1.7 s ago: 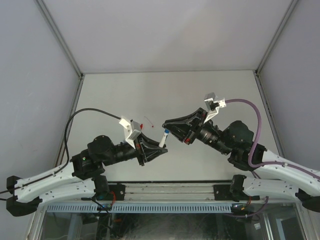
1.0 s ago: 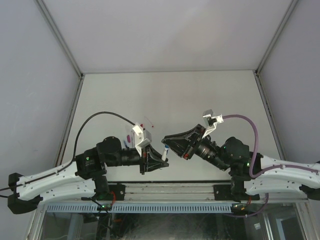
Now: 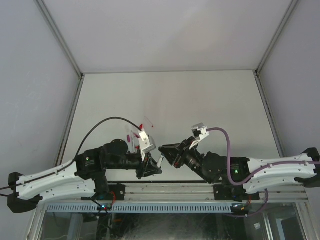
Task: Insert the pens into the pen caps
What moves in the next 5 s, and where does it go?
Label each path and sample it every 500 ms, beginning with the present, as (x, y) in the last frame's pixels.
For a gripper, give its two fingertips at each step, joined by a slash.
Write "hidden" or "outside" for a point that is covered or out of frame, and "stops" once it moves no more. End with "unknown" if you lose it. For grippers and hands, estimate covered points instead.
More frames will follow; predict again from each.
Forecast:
white marker with blue end: (159, 164) (163, 151) (164, 143) (162, 139) (161, 137) (159, 135) (162, 132) (174, 127) (186, 126) stops
blue marker cap: (163, 154) (168, 140) (169, 131) (167, 125) (164, 122) (162, 120) (164, 116) (176, 111) (187, 111) hidden hidden
robot's left gripper: (161, 167)/(162, 169) (164, 155)/(165, 157) (166, 146)/(167, 148) (163, 140)/(164, 141) (161, 136)/(162, 137) (162, 136)/(163, 137) (162, 138)/(163, 139) (154, 132)/(162, 137) (142, 131)/(154, 133) (135, 135)/(148, 135) (133, 135)/(146, 134)
robot's right gripper: (159, 151)/(161, 151) (165, 137)/(166, 136) (173, 127)/(178, 123) (167, 130)/(178, 125) (159, 135)/(169, 130) (155, 132)/(161, 129) (156, 130)/(156, 130) (169, 124)/(169, 124) (189, 123)/(189, 123) (188, 120)/(188, 120) (187, 120)/(187, 120)

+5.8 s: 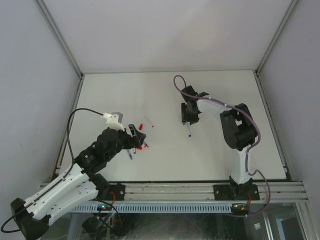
robot's left gripper: (130, 136)/(144, 135) (130, 136)/(144, 135) (128, 139)/(143, 138) (123, 138)/(137, 135) (119, 141)/(129, 138) (123, 143)/(131, 140) (127, 145)/(133, 143) (129, 143)/(134, 142) (131, 144)/(135, 143) stops
robot's right gripper: (185, 123)/(190, 123) (182, 120)/(194, 120) (188, 114)/(204, 115) (197, 123)/(213, 125) (195, 128)/(209, 129) (187, 131)/(200, 131) (185, 133)/(195, 133) (183, 135)/(192, 134) (182, 134)/(190, 134) stops

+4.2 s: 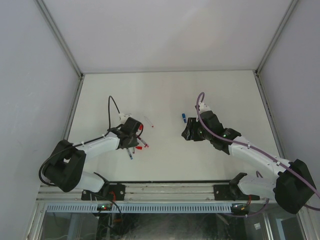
slim white pen with magenta tip: (133, 142) (133, 142) (133, 141) (138, 135) (151, 135) (153, 134) (152, 134) (151, 134) (137, 133) (115, 126) (103, 132)
robot's left gripper: (131, 144)/(134, 143) (132, 143)/(134, 143) (133, 142)/(134, 142) (138, 136)/(139, 136) (152, 136)/(152, 136) (153, 137)/(154, 137) (151, 136)/(156, 138) (153, 137)/(154, 138) (139, 135)/(140, 135) (119, 129)/(120, 129) (107, 133)/(108, 134)
robot's right gripper: (182, 134)/(189, 134) (182, 134)/(189, 134) (183, 135)/(189, 135) (180, 133)/(186, 133) (155, 132)/(160, 133) (153, 131)/(156, 132) (151, 133)/(151, 133) (149, 133)/(150, 133) (156, 128)/(162, 128) (137, 127)/(152, 126) (123, 132)/(134, 130)

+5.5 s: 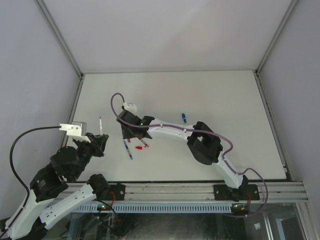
slim white pen with magenta tip: (102, 134) (101, 134) (101, 134) (100, 134) (93, 134) (91, 134) (92, 134) (93, 134) (94, 134) (95, 133) (99, 133)
magenta pen cap: (129, 139) (129, 139) (129, 139) (129, 139) (131, 139) (133, 141) (147, 142) (168, 150) stops
robot's left gripper: (106, 135)/(107, 135) (105, 135)/(106, 135) (105, 135)/(106, 135) (104, 135)/(106, 135) (98, 135)/(99, 135) (96, 135)/(97, 135) (96, 135)/(98, 135) (98, 135)/(99, 135) (99, 135)/(100, 135) stops
robot's right gripper: (124, 135)/(130, 134) (125, 137)/(129, 136) (127, 138)/(130, 137) (128, 137)/(130, 136) (129, 138)/(130, 137) (130, 141)/(131, 140) (147, 138)/(148, 138) (167, 148)/(168, 148) (166, 149)/(168, 149) stops

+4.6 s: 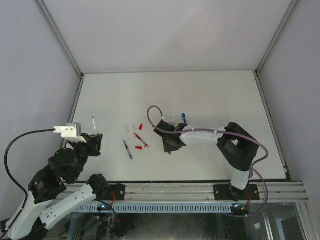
slim white pen with magenta tip: (95, 133) (100, 133) (105, 132) (111, 132) (121, 133) (137, 136) (150, 138) (152, 139) (152, 139) (152, 142) (152, 143)
magenta pen cap: (169, 151) (170, 150) (171, 150) (173, 149) (174, 147) (176, 143) (172, 136) (165, 128) (165, 124) (166, 123) (168, 120)
robot's left gripper: (100, 135)/(101, 135) (101, 135)/(102, 135) (108, 134)/(110, 135) (115, 134)/(117, 134) (124, 135)/(125, 135) (140, 140)/(141, 141) (152, 142)/(153, 143) (155, 143)/(156, 144) (155, 143)/(156, 143) (155, 145)/(155, 146) (157, 147)/(158, 148)
robot's right gripper: (168, 151)/(170, 150) (168, 150)/(169, 150) (169, 150)/(170, 149) (173, 148)/(173, 148) (173, 146)/(174, 146) (176, 142)/(176, 142) (172, 136)/(173, 136) (165, 128)/(166, 128) (165, 124)/(165, 124) (166, 123)/(167, 123) (169, 119)/(169, 118)

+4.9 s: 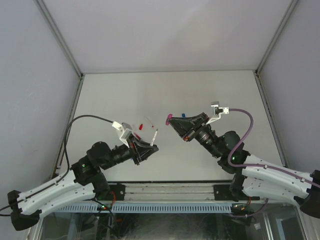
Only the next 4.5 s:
magenta pen cap: (169, 119) (166, 121) (163, 123) (162, 125) (160, 126) (159, 127) (158, 129) stops
robot's right gripper: (169, 118)/(169, 118) (165, 121)/(166, 121) (163, 122)/(164, 122) (162, 124)/(162, 123) (160, 125)/(160, 125) (159, 127)/(159, 127) (158, 129)/(158, 129) (158, 130)/(158, 130) (158, 132)/(159, 131) (162, 133)/(163, 131)

